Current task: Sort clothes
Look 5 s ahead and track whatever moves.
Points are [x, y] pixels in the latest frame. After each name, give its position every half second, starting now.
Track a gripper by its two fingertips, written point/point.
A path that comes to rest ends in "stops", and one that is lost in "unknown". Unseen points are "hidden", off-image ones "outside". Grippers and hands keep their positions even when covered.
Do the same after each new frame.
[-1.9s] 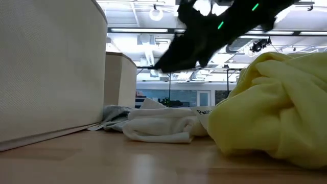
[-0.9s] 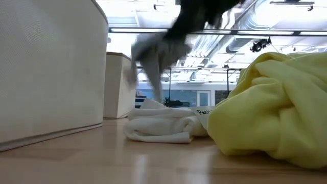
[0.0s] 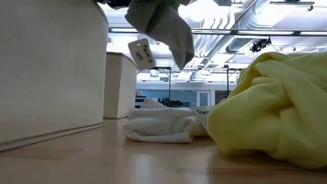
gray garment: [159, 23] [139, 29] [119, 34] hidden hidden hidden hidden hidden hidden hidden hidden
left gripper: [142, 3]/[138, 1] [129, 12]/[124, 10] [116, 21]/[111, 19] [106, 38]/[100, 36] [99, 60]/[93, 58] [94, 48]/[88, 46] [92, 70]/[86, 68] [97, 49]/[91, 47] outside outside [170, 96]/[177, 97]

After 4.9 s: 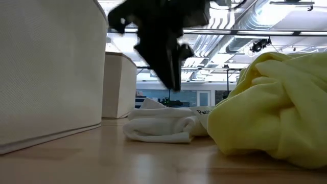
white garment: [166, 124] [168, 124] [175, 121] [181, 37] [117, 18] hidden hidden hidden hidden hidden hidden
left gripper: [173, 90]/[179, 91] [160, 122]/[170, 120] [176, 108]/[180, 107] outside outside outside [87, 78]/[94, 78] [85, 57]/[92, 57] [90, 60]/[98, 60] [98, 48]/[104, 48] [105, 31]/[109, 29]

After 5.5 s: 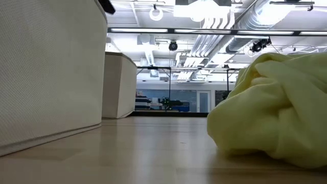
yellow garment: [277, 110] [277, 110] [246, 110] [238, 93] [236, 72] [233, 60] [229, 59] [211, 50] [135, 29] [110, 37] hidden
left gripper: [112, 14]/[115, 11] [106, 7]/[109, 5] outside outside outside [211, 10]/[208, 14] [210, 8]/[209, 10] outside outside [97, 21]/[100, 20] [92, 51]/[97, 50]
right gripper: outside [282, 64]/[268, 60] [257, 96]/[251, 94] [247, 69]/[243, 67] [242, 27]/[238, 26] [239, 2]/[235, 1] outside outside outside outside outside

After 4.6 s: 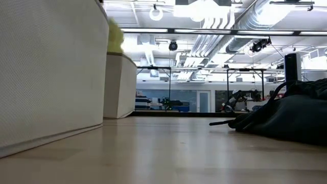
black drawstring garment: [294, 116] [294, 116] [294, 116] [294, 116] [294, 116] [291, 117] [279, 117] [256, 100] [232, 64] [210, 29] [222, 32]
left gripper: [97, 21]/[100, 20] [91, 58]/[96, 58] outside outside outside outside outside outside outside outside [183, 2]/[179, 3]
right gripper: outside outside outside outside [326, 77]/[321, 72] [323, 102]/[314, 98] [306, 112]/[298, 110] [284, 106]/[280, 104] outside outside outside

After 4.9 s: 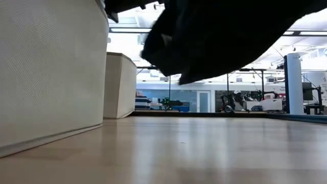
black drawstring garment: [222, 32] [220, 32] [152, 3] hidden hidden hidden hidden hidden hidden hidden hidden

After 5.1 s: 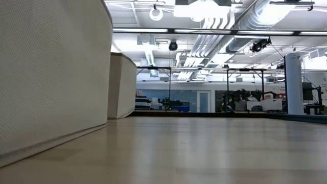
right gripper: outside [245, 13]/[243, 8] [258, 41]/[256, 37] [239, 54]/[238, 52] [246, 28]/[245, 25] [255, 29]/[254, 26] [261, 30]/[260, 28] stops

